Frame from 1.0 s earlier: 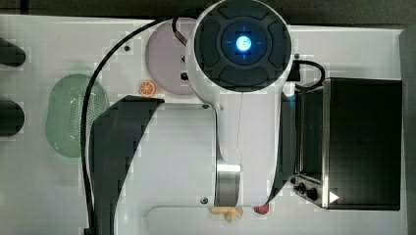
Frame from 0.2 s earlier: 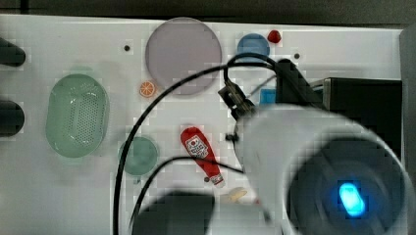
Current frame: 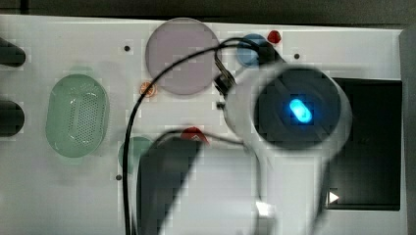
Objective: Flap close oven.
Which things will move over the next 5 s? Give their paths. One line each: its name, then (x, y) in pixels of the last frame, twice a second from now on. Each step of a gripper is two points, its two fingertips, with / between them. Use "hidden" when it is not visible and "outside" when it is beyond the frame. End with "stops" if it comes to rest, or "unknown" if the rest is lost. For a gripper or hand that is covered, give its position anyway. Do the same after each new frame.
blue oven door with black handle: hidden (276, 132) (276, 132) (276, 132) (276, 132) (276, 132) (277, 132) (287, 132) (302, 133) (304, 133) hidden
gripper: (256, 125)/(227, 90) (247, 110)/(220, 95) (259, 106)/(234, 101) (273, 97)/(251, 100) (274, 104)/(260, 108) (268, 101)/(262, 102) (270, 101)/(262, 101) (290, 91)/(280, 90) (322, 93)/(309, 91) (319, 95)/(291, 92) (283, 97)/(251, 84)

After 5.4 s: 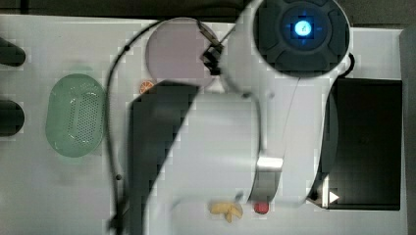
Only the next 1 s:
gripper: (254, 98)/(218, 69) (242, 114)/(205, 79) (250, 121)/(216, 86)

